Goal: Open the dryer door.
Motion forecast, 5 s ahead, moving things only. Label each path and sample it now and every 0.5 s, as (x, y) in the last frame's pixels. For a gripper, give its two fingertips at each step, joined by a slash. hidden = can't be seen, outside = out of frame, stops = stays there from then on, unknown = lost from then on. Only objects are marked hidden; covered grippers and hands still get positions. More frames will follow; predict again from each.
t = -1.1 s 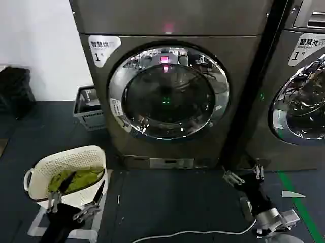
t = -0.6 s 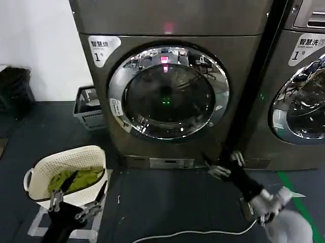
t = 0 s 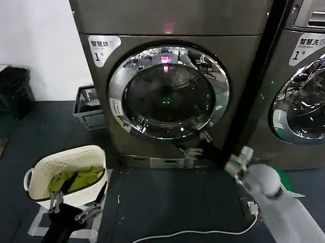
round chrome-rimmed dryer door: (169, 93) (169, 93) (169, 93) (169, 93) (168, 93) (168, 94) (167, 101) (169, 113) (173, 124) (180, 130) (189, 136)
robot's left gripper: (76, 175)/(103, 184) (78, 175)/(105, 184) (80, 176)/(107, 185) (80, 177)/(107, 186) (84, 178)/(111, 187) (80, 177)/(105, 184) (61, 158)/(83, 165) (63, 138)/(82, 145) (84, 128)/(99, 136) (115, 132)/(126, 141) (152, 139)/(162, 152)
robot's right gripper: (160, 135)/(172, 123) (135, 128)/(146, 116) (117, 120)/(128, 108) (110, 119)/(121, 107) (105, 117)/(116, 105) (100, 126)/(109, 113) (104, 150)/(108, 133) (130, 181)/(126, 160) (147, 193)/(141, 170) (170, 202)/(164, 175) (226, 171)/(229, 151)

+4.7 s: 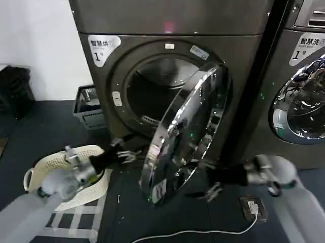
round chrome-rimmed dryer door: (184, 133) (193, 137) (230, 145) (268, 152) (282, 144) (289, 132) (292, 126) stops
robot's left gripper: (130, 134)/(141, 145) (162, 142)/(171, 156) (187, 150)/(196, 166) (222, 151)/(233, 169) (244, 149)/(257, 168) (260, 133)/(275, 152) (254, 116)/(270, 133) (226, 107)/(241, 125) (178, 118)/(190, 139) (118, 155)/(125, 176) (58, 173)/(58, 195)
robot's right gripper: (190, 192)/(186, 167) (255, 151)/(266, 137) outside outside outside outside outside outside outside outside outside

